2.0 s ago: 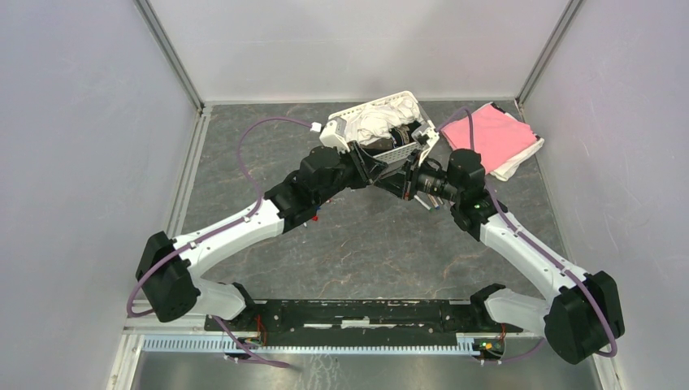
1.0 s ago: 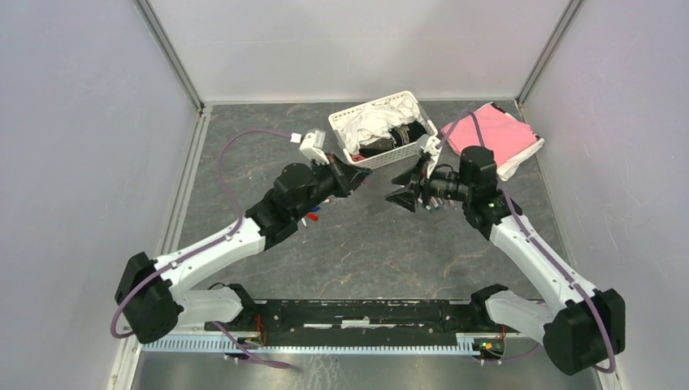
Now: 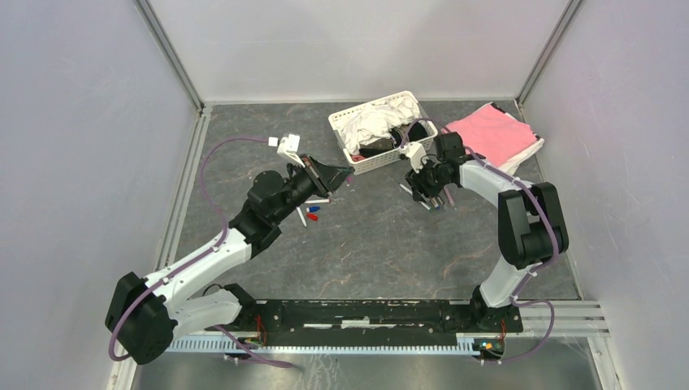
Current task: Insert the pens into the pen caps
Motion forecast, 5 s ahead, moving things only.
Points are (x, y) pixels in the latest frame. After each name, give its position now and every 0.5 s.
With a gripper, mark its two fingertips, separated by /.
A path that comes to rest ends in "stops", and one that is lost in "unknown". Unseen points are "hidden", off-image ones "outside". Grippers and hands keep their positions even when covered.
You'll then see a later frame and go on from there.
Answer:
magenta pen cap: (349, 180) (349, 180) (349, 180) (349, 180) (348, 176) (351, 157) (357, 147) (365, 151) stops
long white pen: (415, 197) (415, 198) (415, 198) (415, 198) (411, 197) (398, 181) (386, 176) (381, 177) stops
robot's left gripper: (351, 167)/(352, 167) (351, 167)/(351, 167) (350, 166)/(351, 166) (349, 166)/(350, 166) (349, 166)/(350, 166) (347, 146)/(347, 146) (356, 137)/(356, 137) (368, 142)/(368, 142) stops
robot's right gripper: (415, 198)/(422, 188) (414, 201)/(421, 191) (413, 200)/(419, 192) (415, 197)/(415, 197) (414, 194)/(414, 194) (397, 179)/(397, 179) (387, 171)/(387, 171) (382, 175)/(382, 175) stops

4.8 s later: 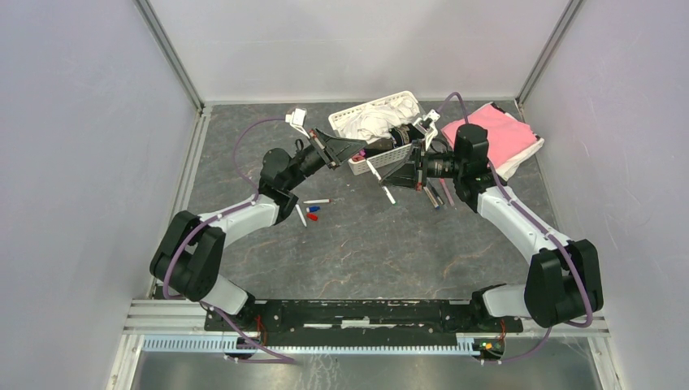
magenta pen cap: (363, 152) (364, 153) (365, 153) (366, 155) (367, 160) (368, 172) (366, 188) (365, 193) (365, 188) (367, 178) (366, 166)
long white pen: (381, 182) (381, 181) (381, 180) (381, 181) (381, 182) (379, 191) (378, 204) (376, 209) (376, 204) (377, 196) (375, 185)
robot's left gripper: (366, 142)/(366, 142) (366, 142)/(366, 142) (367, 144)/(368, 144) (371, 144)/(372, 144) (373, 154)/(373, 154) (373, 165)/(374, 165) (371, 181)/(371, 181) (372, 191)/(372, 191) (368, 182)/(368, 181) (370, 173)/(371, 172) (380, 161)/(380, 161)
robot's right gripper: (381, 180)/(381, 180) (381, 179)/(381, 179) (381, 178)/(381, 178) (381, 178)/(381, 178) (379, 179)/(379, 179) (378, 185)/(378, 185) (375, 199)/(375, 199) (372, 197)/(375, 198) (373, 214)/(379, 212) (373, 215)/(373, 215) (370, 209)/(370, 208)

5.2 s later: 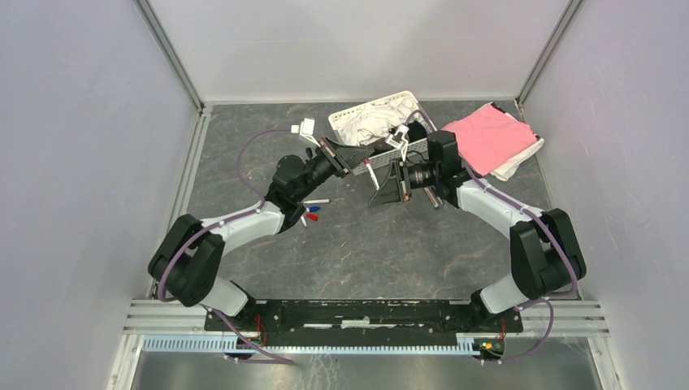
magenta pen cap: (366, 161) (366, 149) (365, 137) (365, 127) (364, 137) (366, 144) (371, 151) (371, 161) (399, 183) (405, 188) hidden
long white pen: (375, 180) (375, 168) (375, 157) (376, 148) (378, 160) (380, 167) (384, 175) (385, 179) (412, 198) (419, 202) (424, 199)
robot's left gripper: (375, 153)/(375, 152) (374, 142)/(374, 142) (363, 126)/(364, 126) (373, 122)/(374, 122) (380, 150)/(383, 149) (374, 157)/(383, 154) (351, 161)/(363, 158) (335, 158)/(351, 163) (300, 205)/(320, 198) (292, 218)/(307, 212) (295, 213)/(304, 210)
robot's right gripper: (369, 200)/(369, 200) (368, 187)/(368, 186) (366, 158)/(367, 157) (364, 159)/(364, 157) (362, 168)/(362, 167) (362, 172)/(362, 171) (367, 179)/(367, 177) (369, 185)/(369, 183) (408, 205)/(409, 204) (416, 203)/(419, 201) (413, 186)/(420, 179)

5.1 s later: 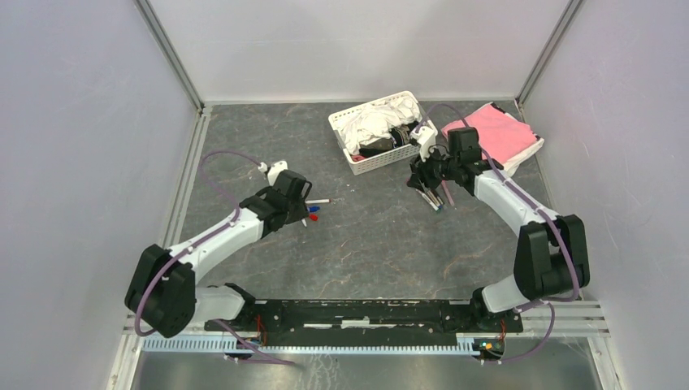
short white pen: (301, 215) (301, 215) (301, 216) (300, 216) (298, 214) (295, 214) (287, 214) (285, 213) (286, 214) (286, 214) (310, 218)
robot's left gripper: (295, 212)/(303, 209) (300, 210)/(305, 208) (297, 212)/(302, 211) (300, 214)/(300, 214) (298, 208)/(298, 208) (293, 210)/(293, 210) (282, 207)/(282, 207) (279, 207)/(279, 207) (280, 207)/(280, 207) (282, 208)/(282, 208) (308, 206)/(308, 206)
robot's right gripper: (408, 183)/(415, 175) (400, 195)/(406, 188) (399, 194)/(404, 186) (399, 195)/(404, 187) (386, 197)/(388, 186) (347, 208)/(342, 197) (315, 211)/(313, 206) (314, 208)/(312, 203) (314, 211)/(312, 205) (315, 209)/(315, 209) (355, 234)/(354, 227)

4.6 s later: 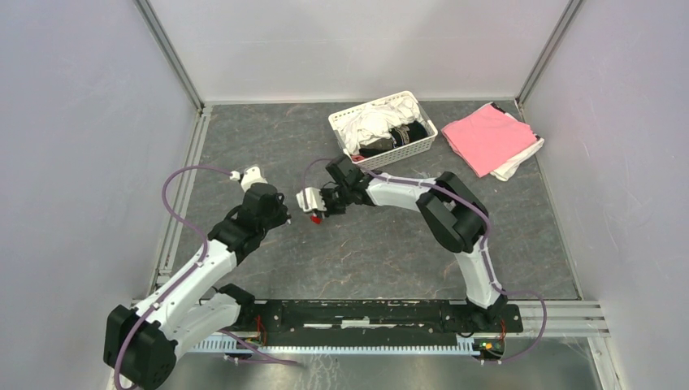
short white pen: (286, 214) (316, 219) (346, 224) (362, 232) (366, 234) (383, 242) (388, 240) (390, 235) (389, 210) (399, 194) (405, 197)
robot's left gripper: (284, 208)/(284, 208) (317, 209)/(317, 209) (347, 222)/(347, 222) (365, 231)/(365, 231) (369, 231)/(369, 231) (352, 204)/(363, 207) (337, 218)/(352, 227) (348, 220)/(358, 235) (354, 209)/(365, 220) (341, 191)/(352, 191) (344, 225)/(351, 228)
robot's right gripper: (320, 212)/(320, 212) (356, 235)/(356, 225) (389, 223)/(379, 199) (377, 230)/(364, 212) (368, 229)/(366, 226) (381, 239)/(381, 239) (399, 245)/(399, 245) (394, 241)/(394, 241) (387, 216)/(387, 216) (398, 203)/(398, 203) (405, 205)/(405, 205)

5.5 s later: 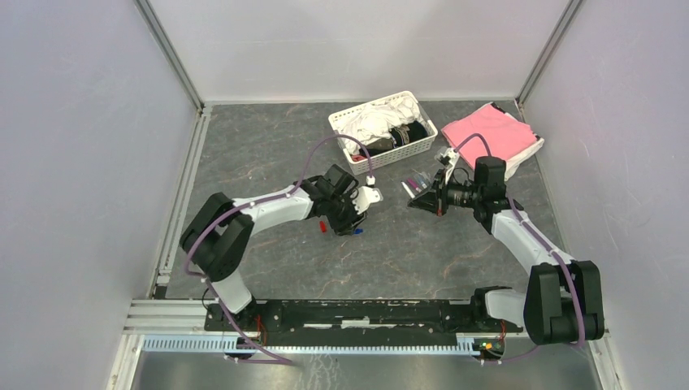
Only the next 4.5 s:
short white pen: (410, 193) (414, 199) (417, 204) (418, 211) (405, 222) (396, 226) (392, 227) (391, 228) (389, 232) (385, 239)
blue pen cap: (355, 231) (354, 230) (354, 229) (355, 229) (366, 235) (371, 238) (372, 238) (374, 237) (373, 238) (370, 243)
robot's left gripper: (349, 224)/(353, 233) (353, 227)/(355, 233) (354, 231)/(354, 231) (358, 226)/(358, 226) (370, 239)/(370, 239) (373, 239)/(373, 239) (374, 239)/(374, 239) (375, 237)/(375, 237) (378, 236)/(378, 236) (378, 227)/(381, 226)
robot's right gripper: (410, 201)/(410, 201) (410, 201)/(410, 201) (413, 207)/(413, 207) (426, 212)/(426, 212) (410, 218)/(410, 218) (399, 218)/(399, 218) (396, 220)/(396, 220) (394, 221)/(394, 221) (395, 224)/(395, 224) (386, 236)/(386, 236)

